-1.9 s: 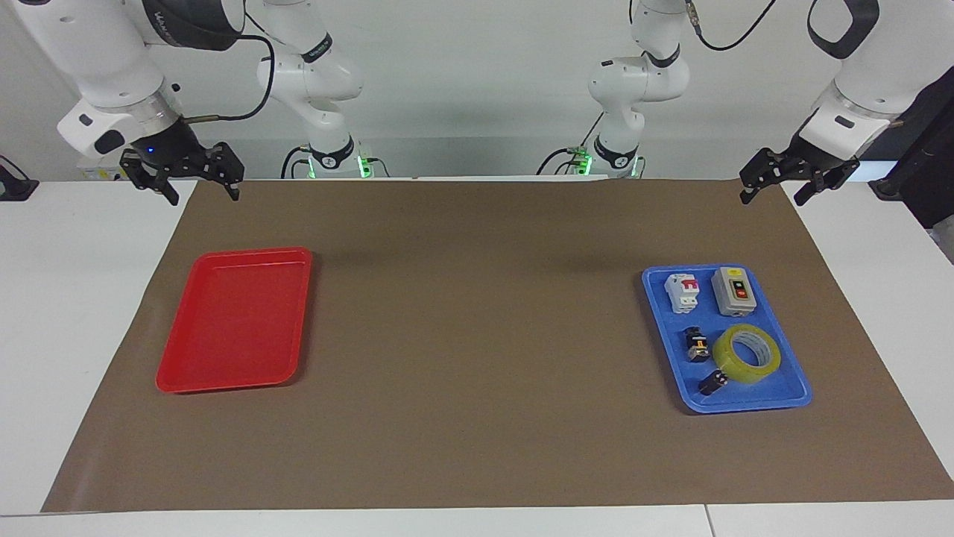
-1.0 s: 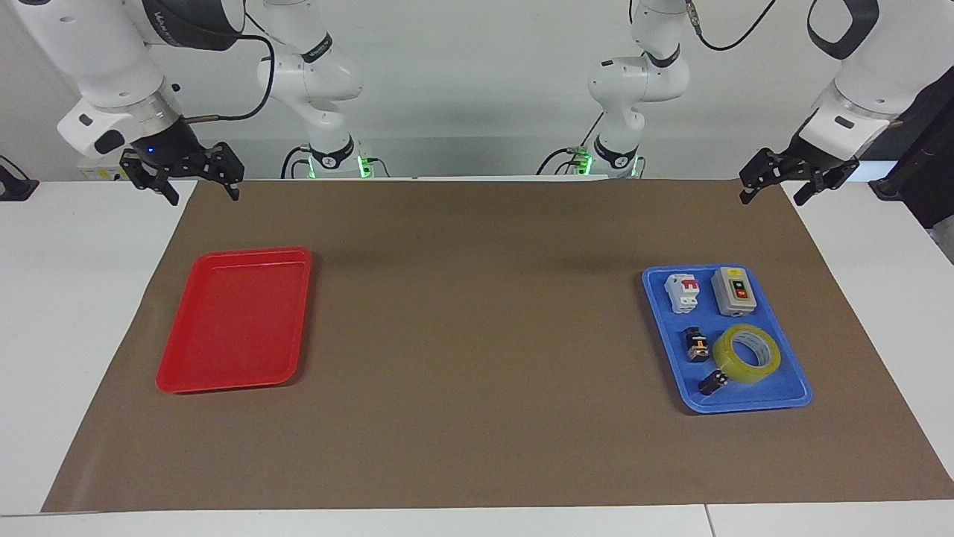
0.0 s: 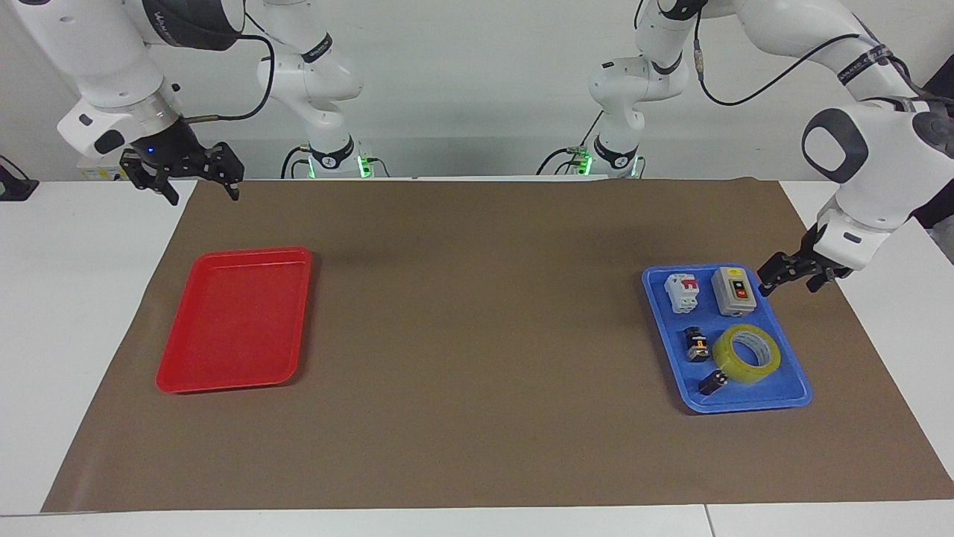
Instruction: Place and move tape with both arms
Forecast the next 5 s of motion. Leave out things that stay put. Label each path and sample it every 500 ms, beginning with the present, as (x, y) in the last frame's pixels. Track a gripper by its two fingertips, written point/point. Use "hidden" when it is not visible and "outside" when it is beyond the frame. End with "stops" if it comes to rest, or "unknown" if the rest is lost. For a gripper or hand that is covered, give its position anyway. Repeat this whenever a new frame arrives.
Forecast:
yellow tape roll: (747, 354) (747, 354) (747, 354) (747, 354) (747, 354) (768, 338) (689, 315) (559, 310) (489, 309) (482, 308) (481, 307)
robot's left gripper: (769, 292)/(814, 287) (772, 328)/(810, 317) (753, 341)/(783, 325) (752, 345)/(778, 327) (748, 345)/(762, 335) (784, 333)/(791, 329) (717, 314)/(726, 312) (574, 311)/(583, 309) (503, 311)/(512, 309) (492, 314)/(514, 310) (558, 288)/(600, 278)
robot's right gripper: (176, 200)/(233, 196) (176, 200)/(233, 196) (176, 200)/(233, 196) (176, 200)/(233, 196) (176, 200)/(233, 196) (176, 200)/(233, 196) (176, 200)/(233, 196) (176, 200)/(233, 196) (176, 200)/(233, 196) (178, 200)/(234, 196) (221, 208)/(275, 203)

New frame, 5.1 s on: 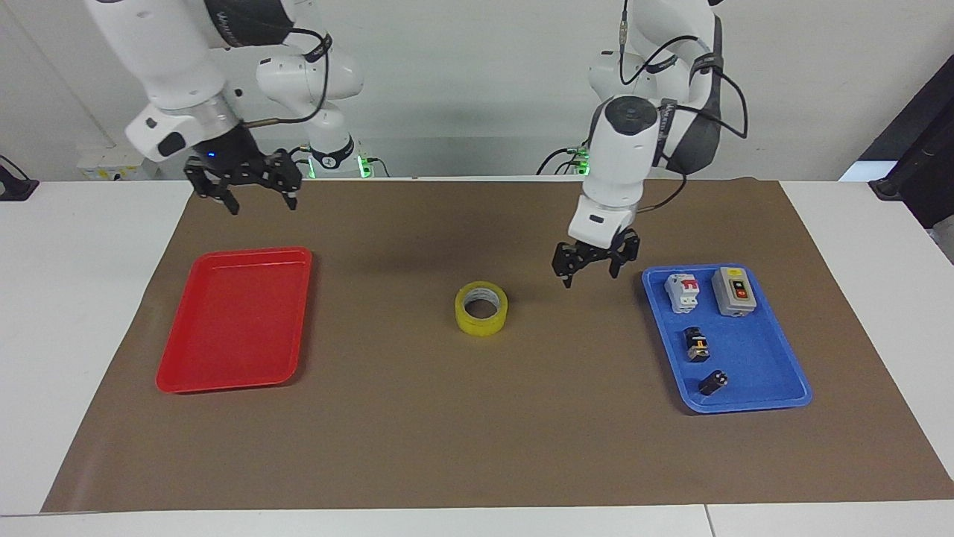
yellow tape roll: (481, 307) (481, 307) (481, 307) (481, 307) (480, 307) (464, 307) (286, 303) (244, 310) (251, 311) stops
robot's left gripper: (571, 286)/(613, 276) (666, 267)/(711, 261) (745, 226)/(792, 222) (746, 202)/(793, 199) (741, 198)/(789, 195) (744, 199)/(793, 199) stops
robot's right gripper: (239, 210)/(292, 206) (410, 293)/(456, 290) (437, 324)/(478, 323) (448, 317)/(483, 315) (449, 313)/(473, 312) (437, 310)/(446, 310) (249, 308)/(260, 307) (215, 319)/(225, 316) (222, 319)/(234, 316) (183, 299)/(231, 286) (163, 249)/(219, 237)

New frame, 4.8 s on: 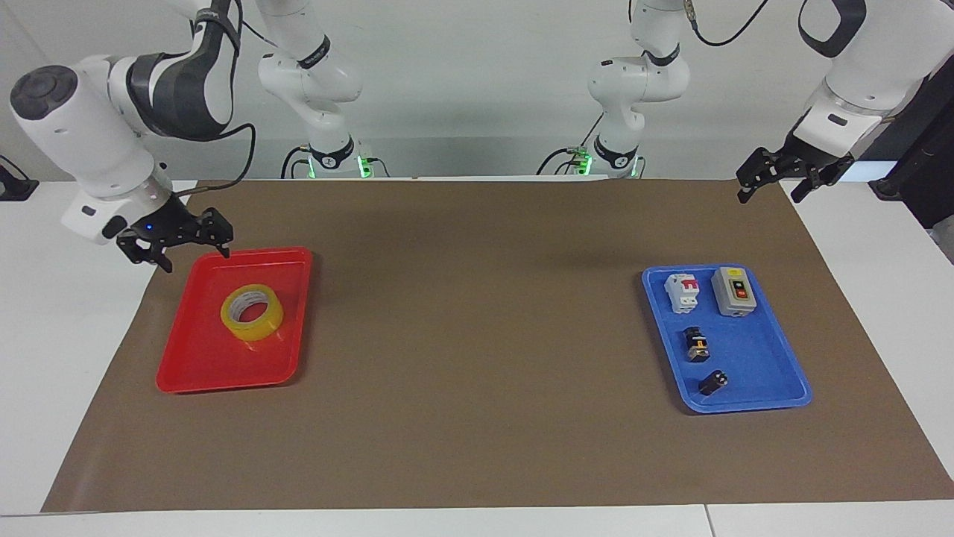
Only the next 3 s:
robot's right gripper: (171, 268)/(224, 255) (156, 205)/(214, 198) (174, 192)/(229, 186) (184, 191)/(239, 184) (178, 188)/(233, 183) (174, 193)/(231, 188) (192, 195)/(249, 189)

